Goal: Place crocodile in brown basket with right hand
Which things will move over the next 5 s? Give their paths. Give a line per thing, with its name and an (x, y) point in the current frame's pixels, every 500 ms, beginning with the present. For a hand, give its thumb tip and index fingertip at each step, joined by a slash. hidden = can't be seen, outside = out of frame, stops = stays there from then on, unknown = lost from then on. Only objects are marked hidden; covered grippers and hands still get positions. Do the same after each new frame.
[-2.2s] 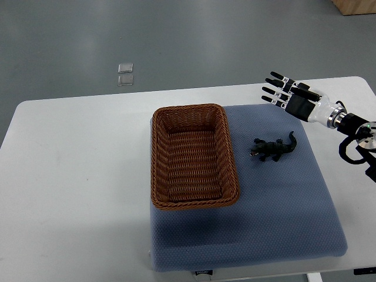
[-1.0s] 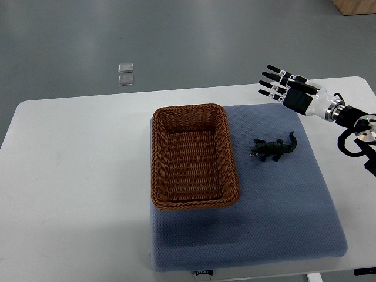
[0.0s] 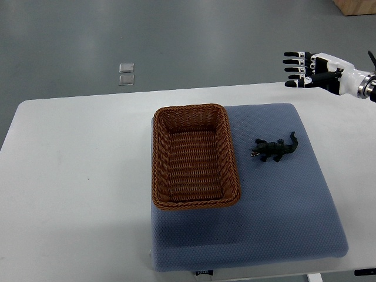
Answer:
white and black robot hand: (286, 84)/(284, 54) (285, 114)/(268, 83) (284, 145)/(252, 113) (291, 147)/(251, 120) (294, 149)/(252, 131) (292, 152)/(249, 136) (287, 154)/(246, 139) (286, 155)/(246, 139) (286, 155)/(247, 140) (286, 155)/(248, 141) (285, 155)/(251, 143)

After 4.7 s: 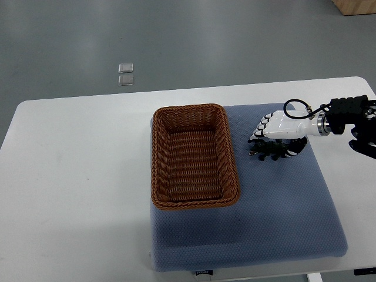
dark toy crocodile: (273, 147) (271, 147) (268, 146) (265, 143) (263, 139) (260, 129) (257, 120) (251, 105) (230, 99) (202, 117) (189, 135)
white and black robot hand: (286, 155)/(248, 141) (284, 155)/(252, 143) (281, 152)/(251, 141) (278, 150)/(250, 138) (276, 145)/(250, 134) (272, 137)/(248, 125) (269, 127)/(247, 116) (264, 109)/(246, 98) (244, 104)/(225, 91) (223, 118)/(199, 95) (233, 113)/(210, 71)

